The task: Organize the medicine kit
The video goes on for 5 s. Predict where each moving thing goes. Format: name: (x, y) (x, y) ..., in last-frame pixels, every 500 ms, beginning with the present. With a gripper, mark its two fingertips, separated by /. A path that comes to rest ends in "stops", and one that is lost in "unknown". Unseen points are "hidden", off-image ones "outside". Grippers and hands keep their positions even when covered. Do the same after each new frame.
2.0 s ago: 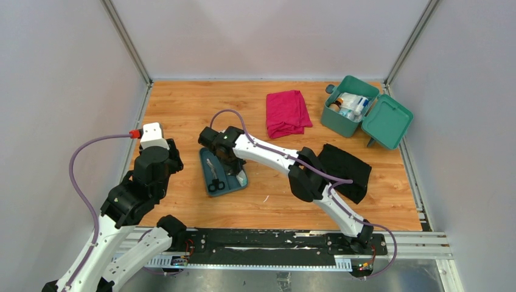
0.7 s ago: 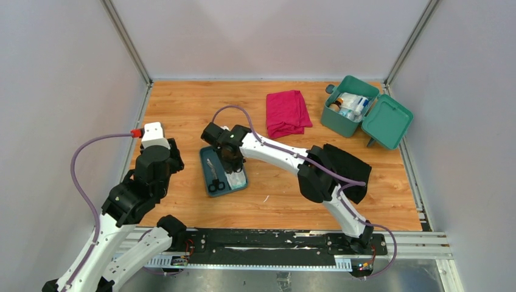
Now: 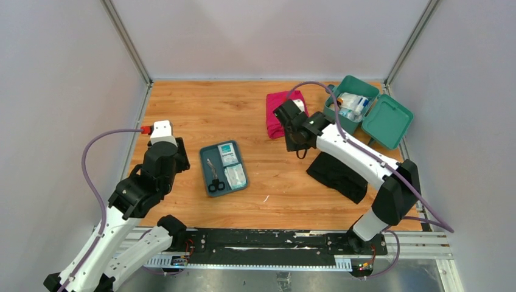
teal medicine box with hinged lid: (365, 112) (365, 112) (365, 112) (365, 112) (349, 117) (333, 127) stops
folded pink cloth: (288, 114) (288, 114) (288, 114) (288, 114) (287, 114) (274, 115) stops
robot's left gripper: (172, 153)/(185, 151) (185, 157)/(198, 156) (181, 154)/(196, 153) (181, 154)/(196, 153) (181, 154)/(196, 153) (181, 154)/(196, 154) (179, 154)/(194, 153) (172, 154)/(189, 152) stops
robot's right gripper: (292, 147)/(297, 146) (328, 134)/(337, 135) (342, 98)/(347, 99) (331, 107)/(333, 107) (313, 127)/(314, 127) (302, 132)/(306, 131) (267, 135)/(275, 133) (222, 171)/(233, 169) (217, 172)/(226, 170) (219, 173)/(223, 171) (221, 171)/(225, 170)

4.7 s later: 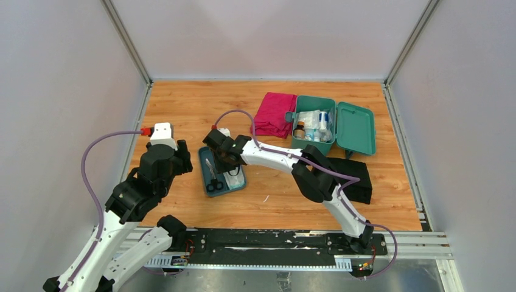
blue tray with scissors and packets: (222, 169) (224, 168) (226, 168) (228, 168) (249, 139) (300, 111) (319, 111) (316, 113) (315, 114) stops
robot's left gripper: (173, 154)/(189, 152) (173, 154)/(190, 152) (173, 154)/(190, 152) (170, 154)/(189, 152) (164, 153)/(186, 149) (180, 152)/(204, 149) (201, 154)/(224, 154) stops
robot's right gripper: (219, 172)/(224, 171) (222, 171)/(225, 169) (225, 169)/(226, 168) (229, 169)/(229, 169) (240, 139)/(240, 139) (316, 112)/(316, 112) (317, 113)/(317, 113) (317, 115)/(317, 115) (315, 116)/(315, 116) (314, 120)/(314, 120) (315, 121)/(315, 121)

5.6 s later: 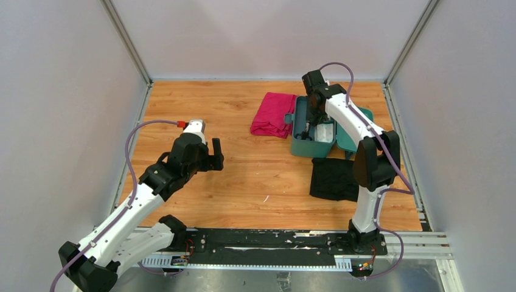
robot's left gripper: (199, 156)/(223, 156) (199, 157)/(222, 157) (198, 158)/(221, 158) (206, 154)/(229, 154) (244, 117)/(264, 115) (267, 112)/(286, 112) (276, 120)/(295, 122) (280, 125)/(298, 127) (280, 127)/(298, 131) stops
robot's right gripper: (314, 124)/(314, 124) (312, 124)/(317, 125) (313, 120)/(318, 121) (352, 112)/(358, 114) (394, 150)/(399, 155) (377, 169)/(379, 174) (363, 168)/(364, 173) (363, 168)/(364, 171) (368, 164)/(369, 168) (364, 150)/(364, 154) (370, 128)/(369, 131)

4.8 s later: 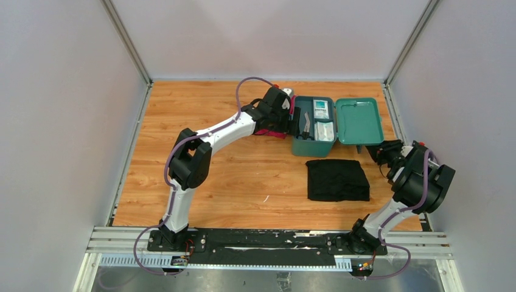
teal medicine box with hinged lid: (335, 124) (329, 119) (313, 125) stops
robot's left gripper: (281, 129)/(299, 132) (281, 129)/(299, 132) (234, 109)/(256, 108) (254, 114)/(274, 115) (272, 109)/(290, 110) (279, 115)/(296, 113) (284, 118)/(300, 115) (287, 118)/(302, 117) (288, 118)/(304, 119) stops
robot's right gripper: (367, 139)/(366, 143) (361, 112)/(361, 115) (326, 110)/(329, 113) (335, 113)/(347, 121) (327, 116)/(342, 125) (321, 118)/(335, 126) stops

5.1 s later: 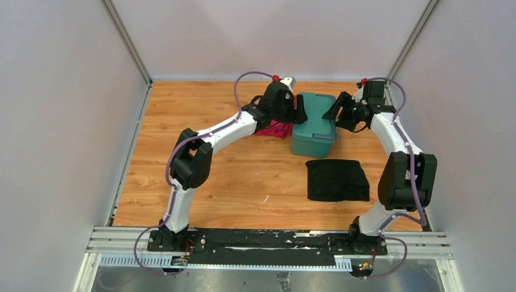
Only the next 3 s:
robot's left gripper: (293, 118)/(308, 120) (291, 120)/(309, 121) (272, 110)/(293, 114) (203, 135)/(229, 139) (167, 151)/(196, 151) (164, 154)/(192, 153) (163, 155)/(191, 153)
robot's right gripper: (323, 117)/(334, 124) (325, 116)/(337, 123) (345, 99)/(364, 108) (345, 124)/(368, 131) (344, 149)/(368, 154) (348, 156)/(373, 162) (349, 164)/(374, 170)

